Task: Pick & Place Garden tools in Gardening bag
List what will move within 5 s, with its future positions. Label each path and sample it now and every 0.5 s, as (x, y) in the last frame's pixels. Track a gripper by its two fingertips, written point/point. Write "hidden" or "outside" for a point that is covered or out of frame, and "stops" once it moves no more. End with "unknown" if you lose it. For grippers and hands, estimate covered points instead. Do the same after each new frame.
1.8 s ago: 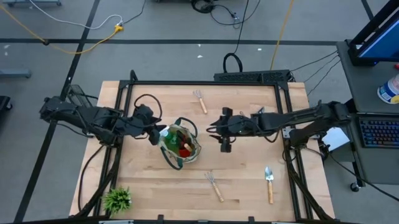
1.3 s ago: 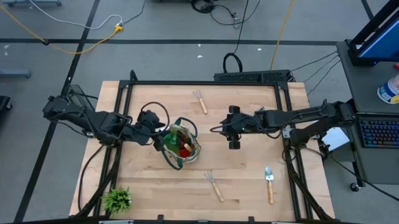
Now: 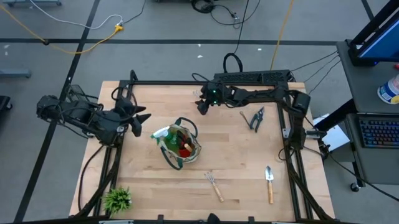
wooden-handled hand rake: (200, 101) (200, 101) (200, 101) (200, 101) (201, 101) (201, 101) (201, 87) (200, 83) (197, 100) (193, 116) (193, 128)
robot's left gripper: (147, 108)/(151, 114) (145, 106)/(150, 112) (145, 105)/(150, 111) (145, 105)/(150, 111) (145, 105)/(150, 111) (145, 105)/(150, 111) (149, 105)/(154, 111) (167, 109)/(172, 116) (178, 107)/(182, 114) (186, 113)/(191, 126) (188, 119)/(191, 137)
robot's right gripper: (195, 102)/(199, 97) (200, 105)/(204, 101) (201, 105)/(205, 101) (202, 111)/(207, 106) (205, 110)/(206, 109) (206, 108)/(207, 107) (206, 92)/(207, 91) (209, 84)/(210, 82) (209, 97)/(210, 95) (208, 113)/(208, 111) (207, 120)/(206, 118)

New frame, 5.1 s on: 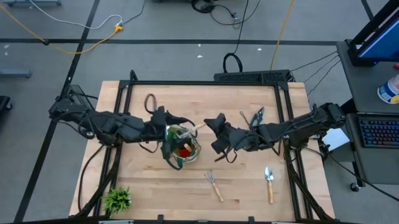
wooden-handled hand rake: (193, 130) (192, 133) (191, 136) (188, 141) (188, 141) (188, 141) (184, 143) (179, 147) (176, 149) hidden (171, 141)
robot's left gripper: (188, 120)/(191, 137) (197, 122)/(201, 140) (195, 124)/(199, 139) (198, 127)/(203, 141) (201, 132)/(207, 143) (203, 135)/(205, 139) (200, 139)/(200, 141) (193, 143)/(194, 145) (187, 146)/(188, 148) (186, 142)/(188, 144) (185, 132)/(187, 134)
robot's right gripper: (206, 122)/(205, 121) (203, 125)/(202, 124) (203, 126)/(202, 126) (201, 131)/(200, 130) (201, 131)/(200, 130) (201, 131)/(200, 131) (202, 131)/(200, 131) (203, 129)/(201, 128) (207, 116)/(206, 114) (209, 106)/(211, 101) (201, 118)/(202, 112)

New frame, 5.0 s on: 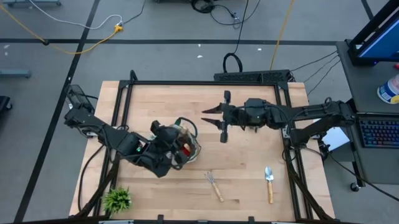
wooden-handled hand rake: (171, 141) (173, 139) (185, 136) (197, 135) (200, 133) (200, 131) (199, 130) (193, 132) (184, 134) (180, 136) (177, 138)
robot's left gripper: (185, 132)/(187, 134) (184, 128)/(186, 130) (199, 127)/(201, 130) (209, 126)/(210, 129) (213, 126)/(214, 129) (213, 126)/(214, 129) (200, 125)/(204, 135) (166, 111)/(172, 119) (148, 114)/(154, 123) (143, 116)/(149, 125) (143, 116)/(149, 125)
robot's right gripper: (201, 118)/(202, 112) (201, 126)/(200, 120) (203, 133)/(200, 123) (204, 134)/(199, 119) (203, 127)/(200, 118) (202, 124)/(201, 121) (201, 121)/(200, 118) (191, 128)/(191, 125) (178, 128)/(178, 125) (173, 132)/(173, 130) (172, 134)/(172, 132)

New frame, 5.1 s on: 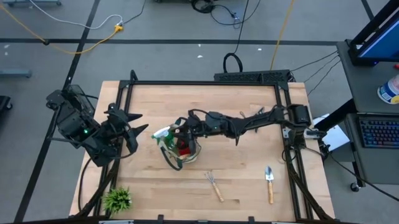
green spray bottle: (167, 138) (173, 141) (175, 140) (176, 142) (177, 140) stops
robot's right gripper: (171, 134)/(171, 132) (173, 136)/(173, 134) (176, 134)/(176, 132) (178, 138)/(178, 135) (179, 139)/(179, 137) (180, 141)/(180, 135) (180, 139)/(180, 130) (204, 148)/(202, 139) (234, 166)/(229, 157) (254, 171)/(247, 165) (270, 179)/(262, 173)

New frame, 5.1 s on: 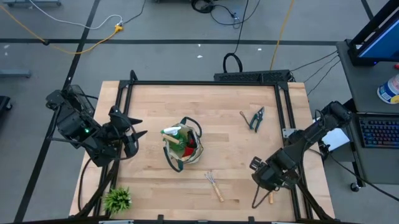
wooden-handled trowel: (269, 184) (269, 184) (269, 184) (269, 184) (269, 184) hidden hidden (234, 162) (219, 142) (215, 129) (202, 127)
robot's left gripper: (143, 122)/(148, 131) (143, 122)/(148, 132) (144, 134)/(147, 145) (148, 141)/(150, 151) (156, 142)/(156, 152) (154, 139)/(152, 148) (149, 136)/(146, 145) stops
robot's right gripper: (273, 181)/(265, 176) (276, 191)/(268, 188) (276, 189)/(268, 186) (274, 191)/(265, 188) (273, 191)/(265, 188) (268, 191)/(263, 189) (254, 183)/(252, 181) (228, 169)/(227, 167) (214, 139)/(213, 136) (216, 123)/(216, 120) (202, 123)/(201, 120)

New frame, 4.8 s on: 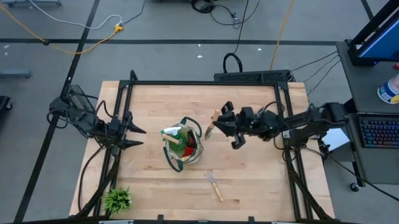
wooden-handled trowel: (211, 125) (189, 129) (183, 129) (183, 132) (183, 137) (183, 139) stops
robot's right gripper: (212, 122)/(211, 119) (188, 126)/(187, 123) (178, 126)/(178, 123) (177, 130)/(178, 127) (180, 137)/(180, 135) (181, 140)/(182, 138) (179, 143)/(180, 141) (179, 143)/(180, 139) (178, 144)/(178, 136) (181, 139)/(181, 130) (199, 163)/(196, 152)

